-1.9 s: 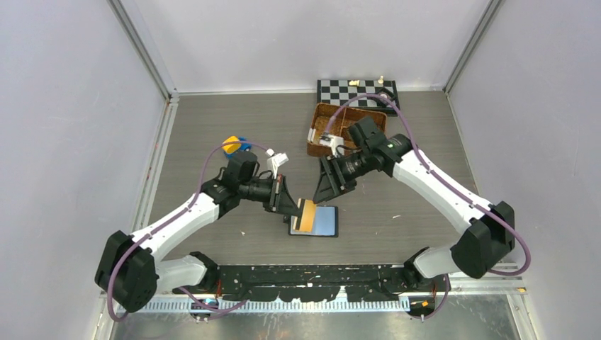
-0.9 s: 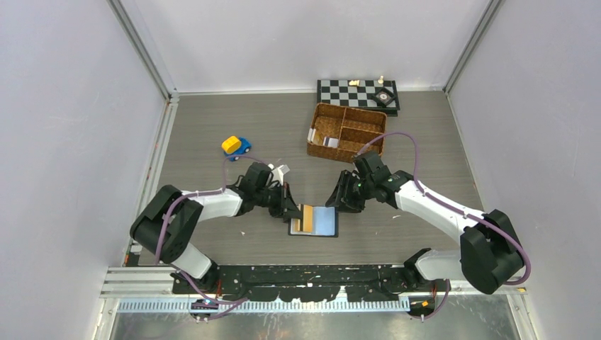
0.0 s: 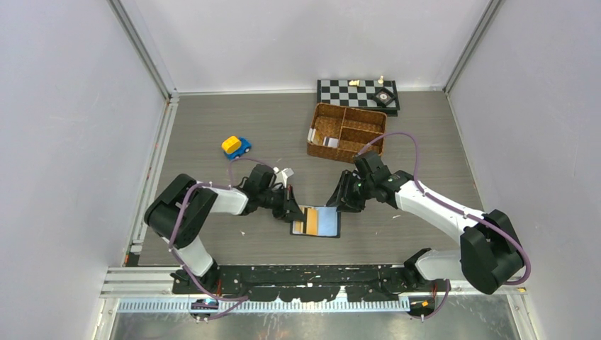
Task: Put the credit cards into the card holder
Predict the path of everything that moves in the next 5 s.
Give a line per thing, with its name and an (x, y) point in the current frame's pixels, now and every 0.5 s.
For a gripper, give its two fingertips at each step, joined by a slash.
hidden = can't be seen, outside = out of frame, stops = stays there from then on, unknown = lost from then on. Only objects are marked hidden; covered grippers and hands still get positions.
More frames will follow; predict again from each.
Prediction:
robot's right gripper: (328, 205)/(337, 209) (328, 205)/(336, 209) (328, 206)/(336, 210) (328, 206)/(337, 210) (329, 207)/(338, 211) (335, 220)/(343, 224) (335, 223)/(343, 227) (336, 224)/(341, 227) (333, 224)/(338, 226) stops

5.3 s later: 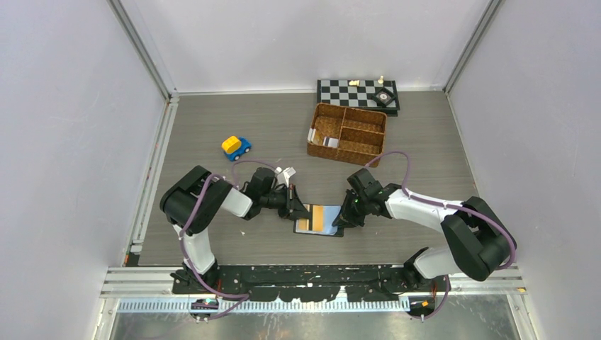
orange card with black stripe: (317, 219) (318, 219) (320, 219) (322, 219) (323, 220) (324, 220) (324, 220) (325, 221) (327, 220) (330, 220) (332, 221)
robot's left gripper: (310, 216)/(311, 215) (313, 217)/(314, 217) (315, 218)/(315, 217) (318, 217)/(318, 217) (309, 215)/(316, 214) (308, 215)/(316, 215) (311, 217)/(318, 217) (316, 219)/(322, 219) (319, 220)/(325, 220) (321, 219)/(327, 220) (323, 219)/(330, 219)

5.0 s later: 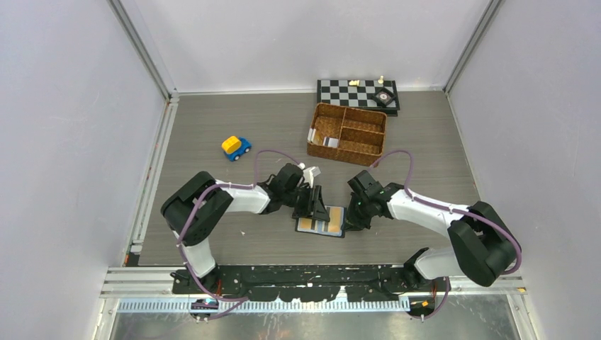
robot's left gripper: (323, 219)/(330, 219) (304, 205)/(317, 208) (288, 211)/(303, 214) (287, 212)/(301, 215) stops
robot's right gripper: (342, 228)/(344, 229) (336, 215)/(343, 218) (336, 221)/(342, 224) (336, 222)/(341, 224) (336, 222)/(340, 225) (336, 220)/(339, 221) (337, 223)/(339, 224) (335, 222)/(338, 224) (331, 219)/(333, 220) (325, 216)/(327, 217) (319, 214)/(321, 215)

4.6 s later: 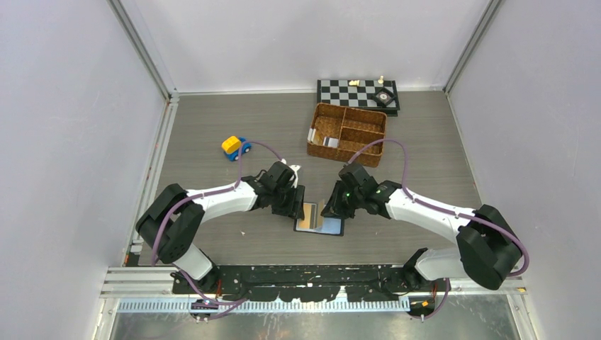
robot's right gripper: (322, 214)/(324, 215) (316, 214)/(318, 214) (330, 217)/(336, 219) (335, 219)/(341, 221) (333, 219)/(339, 221) (333, 220)/(338, 222) (328, 219)/(334, 221) (328, 217)/(332, 219) (326, 214)/(329, 216) (330, 216)/(334, 218) (335, 218)/(339, 220)

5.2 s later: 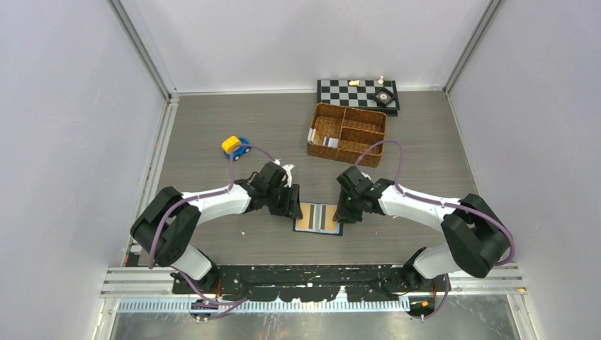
orange card with black stripe: (330, 218) (328, 217) (325, 217) (322, 215) (318, 213) (314, 212) (304, 216) stops
robot's left gripper: (291, 215)/(302, 216) (291, 215)/(302, 216) (292, 215)/(302, 216) (292, 215)/(302, 216) (292, 215)/(302, 216) (286, 214)/(298, 215) (262, 207)/(279, 207) (273, 174)/(291, 174) (299, 136)/(317, 137) stops
robot's right gripper: (334, 219)/(339, 220) (332, 220)/(336, 221) (327, 219)/(330, 220) (323, 215)/(326, 216) (321, 213)/(324, 215) (311, 211)/(316, 212) (296, 206)/(307, 206) (319, 166)/(343, 169) (354, 149)/(378, 155) stops

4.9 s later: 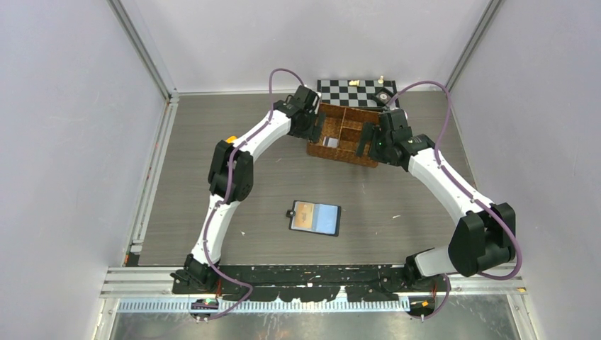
orange printed card: hidden (314, 138) (311, 137) (310, 134) (314, 149) (315, 176) (316, 198) (319, 213) (316, 214) stops
robot's left gripper: (300, 136)/(317, 140) (298, 133)/(314, 137) (306, 131)/(309, 132) (307, 128)/(308, 128) (308, 138)/(309, 139) (314, 179)/(314, 179) (307, 182)/(313, 187) (280, 199)/(297, 200) (281, 200)/(297, 200) (280, 202)/(296, 202) (280, 208)/(293, 207)
robot's right gripper: (358, 152)/(381, 158) (357, 153)/(380, 159) (355, 154)/(379, 160) (355, 155)/(379, 160) (341, 158)/(362, 162) (318, 174)/(326, 175) (319, 189)/(319, 189) (327, 211)/(327, 211) (325, 209)/(325, 209) (324, 212)/(324, 212) (325, 214)/(325, 214)

